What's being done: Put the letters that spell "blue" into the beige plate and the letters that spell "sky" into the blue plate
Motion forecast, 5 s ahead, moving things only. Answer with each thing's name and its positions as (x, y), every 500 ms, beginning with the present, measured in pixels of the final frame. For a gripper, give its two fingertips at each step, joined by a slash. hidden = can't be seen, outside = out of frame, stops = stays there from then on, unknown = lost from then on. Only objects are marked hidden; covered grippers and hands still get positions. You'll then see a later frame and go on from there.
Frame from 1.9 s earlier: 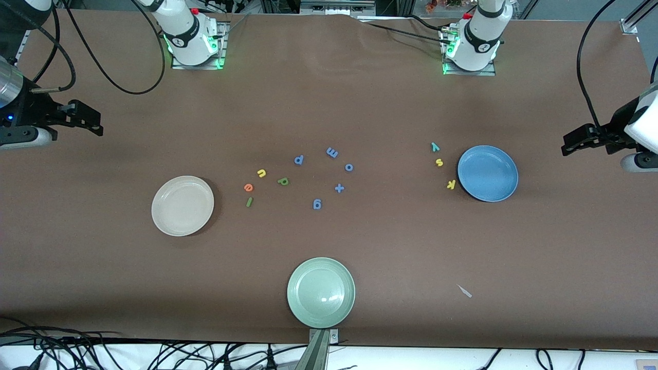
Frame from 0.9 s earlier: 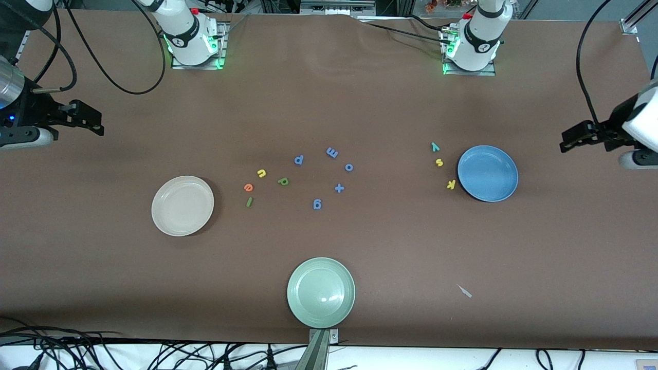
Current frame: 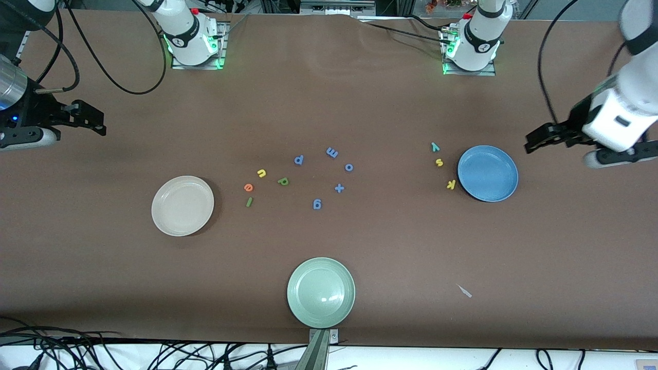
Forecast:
robot's left gripper: (528, 149)/(564, 143) (492, 158)/(524, 153) (455, 158)/(483, 151) (451, 158)/(475, 147) (439, 165)/(459, 153) (434, 167)/(454, 156) (433, 169)/(450, 159) (436, 169)/(449, 161) (437, 168)/(446, 162) stops

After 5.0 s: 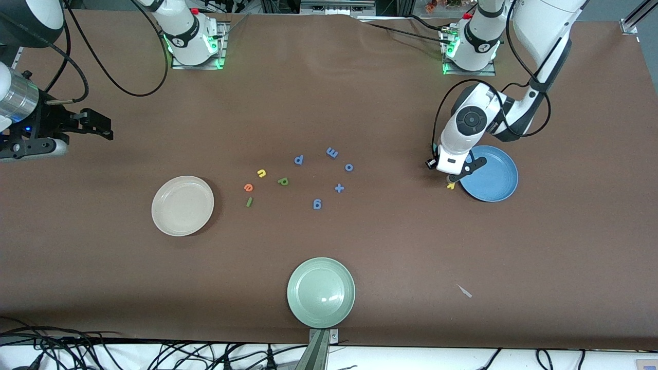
robot's left gripper: (437, 165)/(442, 162) (452, 169)/(457, 165) (483, 173)/(488, 170) (475, 174)/(488, 168) (459, 169)/(472, 162) (436, 152)/(448, 144) (430, 150)/(442, 143) (430, 150)/(441, 143) (430, 149)/(441, 143) (435, 147)/(437, 146) (443, 156)/(445, 154)
robot's right gripper: (70, 141)/(110, 137) (71, 142)/(111, 137) (91, 154)/(127, 150) (157, 179)/(190, 178) (202, 197)/(230, 199) (219, 202)/(247, 204) (224, 207)/(251, 210) (232, 206)/(258, 210) (235, 206)/(260, 210) (244, 205)/(258, 208) (247, 205)/(249, 206)

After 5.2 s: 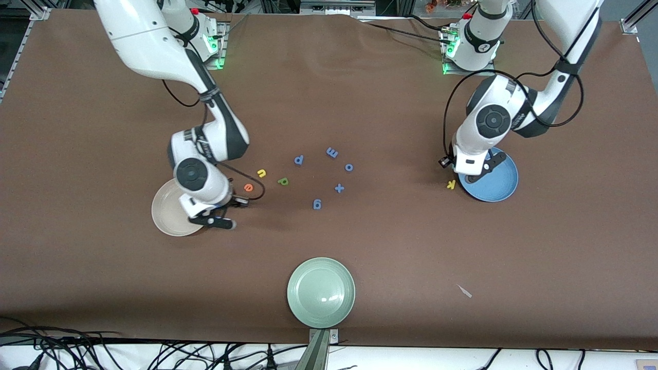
orange letter e: (249, 187) (249, 187) (249, 187) (249, 187) (249, 187) (249, 187) (239, 189) (224, 193) (213, 196) (209, 199) (205, 201)
robot's left gripper: (450, 159)/(452, 158) (487, 165)/(489, 163) (483, 165)/(487, 162) (481, 170)/(491, 162) (480, 170)/(491, 162) (480, 171)/(492, 161) (470, 180)/(489, 167) (452, 192)/(475, 178) (451, 198)/(470, 185) (444, 197)/(460, 183) (446, 194)/(457, 177)
robot's right gripper: (232, 204)/(234, 205) (184, 200)/(187, 200) (182, 194)/(194, 195) (212, 184)/(233, 190) (237, 180)/(258, 188) (235, 182)/(254, 189) (242, 184)/(253, 188) (238, 187)/(246, 189) (194, 192)/(203, 193) (186, 190)/(209, 195) (230, 179)/(252, 187)

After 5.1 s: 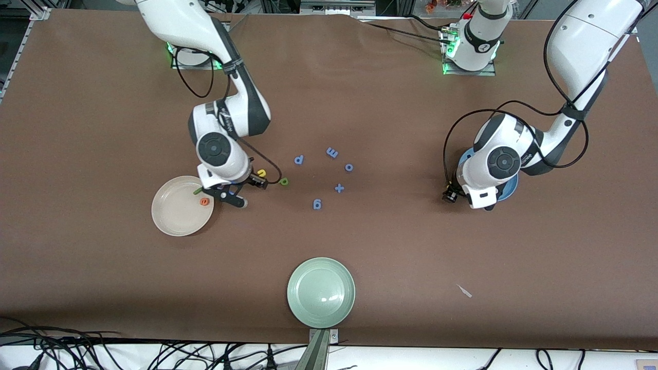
yellow letter u: (261, 173) (261, 173) (261, 173) (260, 173) (229, 180) (189, 191) stops
robot's left gripper: (446, 193)/(456, 175) (448, 192)/(455, 174) (447, 192)/(453, 174) (447, 192)/(452, 173) (448, 194)/(452, 176) (448, 190)/(450, 183) (449, 191)/(450, 184) (457, 198)/(458, 190) (465, 189)/(467, 182) (477, 179)/(481, 170) (482, 188)/(491, 166)
robot's right gripper: (237, 176)/(258, 185) (248, 170)/(267, 179) (253, 167)/(270, 176) (258, 171)/(265, 174) (225, 176)/(232, 178) (177, 185)/(190, 187) (198, 182)/(220, 189) (252, 181)/(271, 191) (274, 182)/(292, 193) (279, 180)/(295, 190) (282, 184)/(288, 188)

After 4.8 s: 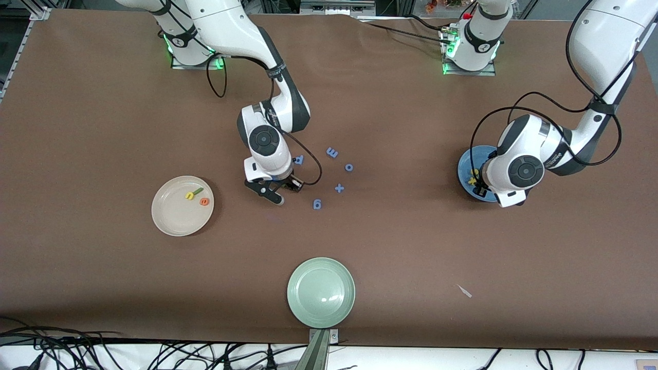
robot's left gripper: (477, 183)/(485, 166) (495, 201)/(504, 175) (534, 212)/(545, 184) (583, 205)/(600, 176) (595, 172)/(623, 148) (581, 138)/(616, 123) (580, 100)/(621, 93) (578, 97)/(621, 92) (550, 115)/(592, 114) (554, 115)/(596, 116) (569, 116)/(611, 115)
robot's right gripper: (283, 183)/(291, 188) (257, 186)/(264, 189) (183, 187)/(191, 188) (161, 185)/(184, 189) (158, 193)/(191, 199) (122, 175)/(159, 179) (71, 136)/(110, 135) (71, 134)/(109, 134) (65, 130)/(104, 130) stops

